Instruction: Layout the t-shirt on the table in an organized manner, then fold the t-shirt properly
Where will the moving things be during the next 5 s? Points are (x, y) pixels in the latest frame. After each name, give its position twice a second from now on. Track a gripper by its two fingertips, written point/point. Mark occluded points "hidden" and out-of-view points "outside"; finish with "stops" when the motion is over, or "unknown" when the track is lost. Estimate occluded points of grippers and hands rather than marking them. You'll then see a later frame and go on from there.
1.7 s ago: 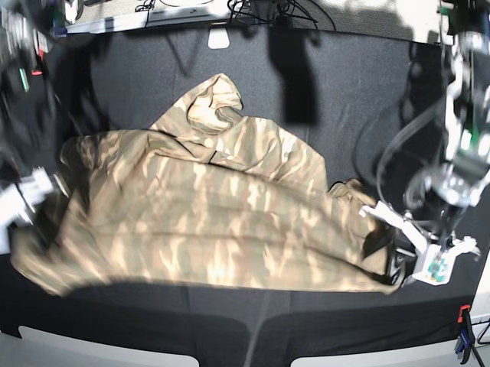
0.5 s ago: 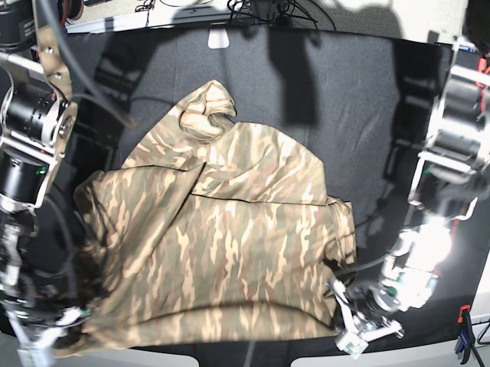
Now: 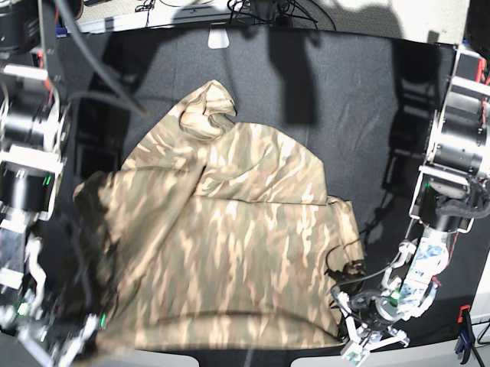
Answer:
camouflage t-shirt: (214, 242) (214, 245) (212, 240) (215, 230) (217, 227) (217, 227) (217, 227) (217, 227) (217, 227) (217, 227) (215, 230)
robot's left gripper: (343, 336)/(343, 335) (344, 336)/(343, 335) (347, 345)/(335, 336) (352, 350)/(330, 334) (344, 326)/(322, 315) (331, 302)/(309, 282) (326, 210)/(303, 186) (319, 172)/(297, 148) (319, 173)/(297, 149) (319, 173)/(297, 149) (317, 177)/(294, 152)
robot's right gripper: (83, 348)/(82, 348) (81, 354)/(81, 354) (83, 353)/(74, 354) (59, 360)/(40, 357) (107, 349)/(89, 351) (122, 279)/(104, 287) (169, 159)/(151, 174) (193, 121)/(175, 135) (182, 115)/(165, 128) (168, 127)/(149, 141) (167, 122)/(167, 122)

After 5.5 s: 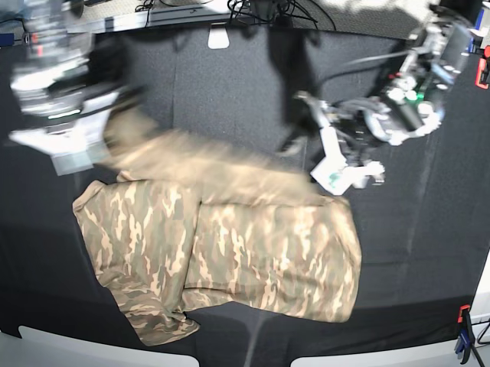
camouflage t-shirt: (212, 233) (196, 229) (185, 226) stops
robot's left gripper: (299, 177)/(275, 153) (272, 155)/(248, 131) (250, 178)/(238, 150) (255, 176)/(252, 169) (265, 169)/(258, 153) (256, 161)/(252, 144) (266, 164)/(263, 148) (260, 174)/(258, 161) (282, 175)/(282, 175) (347, 208)/(347, 207) (372, 225)/(372, 225)
robot's right gripper: (49, 153)/(49, 153) outside outside outside outside outside outside outside outside outside outside

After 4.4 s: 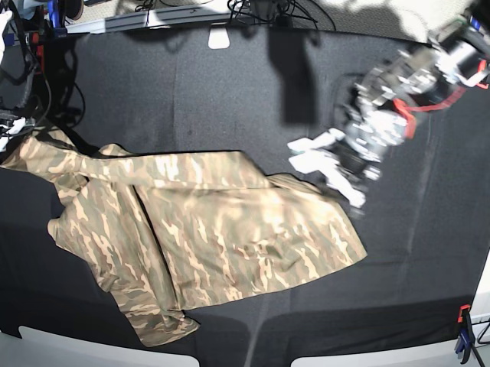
camouflage t-shirt: (186, 229) (186, 226) (186, 224) (186, 224) (186, 224) (186, 224) (186, 224) (188, 221) (190, 217) (193, 213) (200, 199)
robot's left gripper: (336, 202)/(336, 202) (378, 226)/(378, 225) (264, 142)/(264, 141) (249, 168)/(245, 150) (262, 173)/(258, 157) (278, 172)/(275, 156) (270, 166)/(268, 156) (278, 163)/(276, 153) (300, 176)/(300, 176) (334, 171)/(333, 171) (370, 125)/(370, 124)

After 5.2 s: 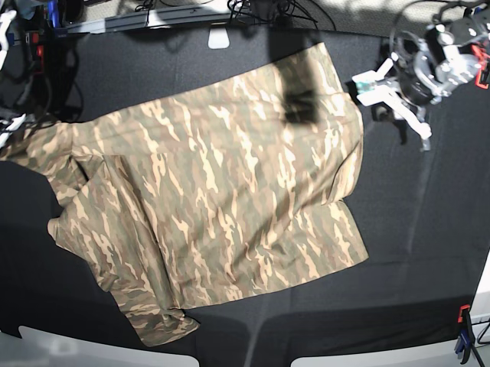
robot's left gripper: (382, 120)/(382, 119) (325, 94)/(325, 94) (299, 62)/(291, 44) (301, 64)/(295, 50) (317, 64)/(317, 64) (356, 50)/(356, 50) (334, 65)/(330, 54) (327, 81)/(324, 69) (329, 76)/(324, 64) (341, 83)/(339, 76) (364, 76)/(364, 75)
robot's right gripper: outside (17, 141)/(17, 141) (20, 141)/(20, 141) (21, 141)/(20, 142) (31, 136)/(31, 136) (62, 87)/(62, 87) (63, 87)/(63, 87) stops

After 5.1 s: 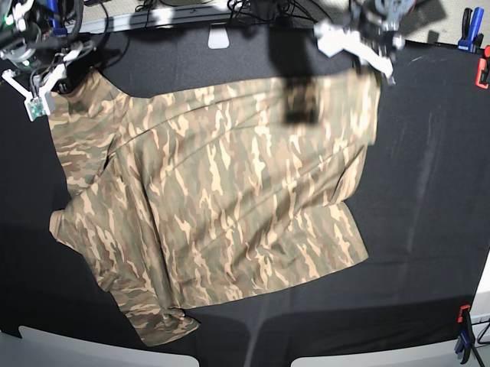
camouflage t-shirt: (203, 189) (204, 184) (205, 178) (207, 173) stops
robot's left gripper: (360, 68)/(360, 68) (357, 55)/(357, 55) (382, 45)/(382, 44) (398, 52)/(398, 51) (390, 80)/(390, 80) (368, 109)/(367, 109) stops
robot's right gripper: (68, 87)/(68, 87) (71, 58)/(71, 58) (74, 41)/(74, 41) (74, 42)/(73, 42) (65, 107)/(65, 107) (51, 139)/(51, 139) (63, 46)/(62, 46) (112, 86)/(112, 86) (138, 73)/(114, 90) (151, 35)/(131, 55) (96, 56)/(74, 75)

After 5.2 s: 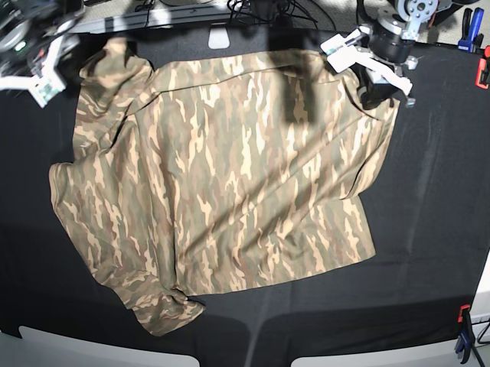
camouflage t-shirt: (207, 172) (207, 172) (207, 172) (207, 172) (208, 172) (208, 172) (204, 166) (199, 153) (201, 145) stops
robot's left gripper: (366, 108)/(366, 107) (366, 108)/(366, 107) (364, 108)/(364, 108) (343, 108)/(343, 108) (346, 108)/(346, 108) (346, 108)/(346, 108) (360, 108)/(360, 107) (367, 98)/(366, 98) (398, 70)/(398, 69) (408, 45)/(408, 45) (406, 61)/(406, 60)
robot's right gripper: (69, 70)/(48, 90) (46, 70)/(29, 91) (48, 77)/(41, 100) (59, 88)/(54, 107) (92, 89)/(87, 108) (93, 95)/(93, 95) (80, 50)/(80, 51) outside outside outside (70, 9)/(70, 9)

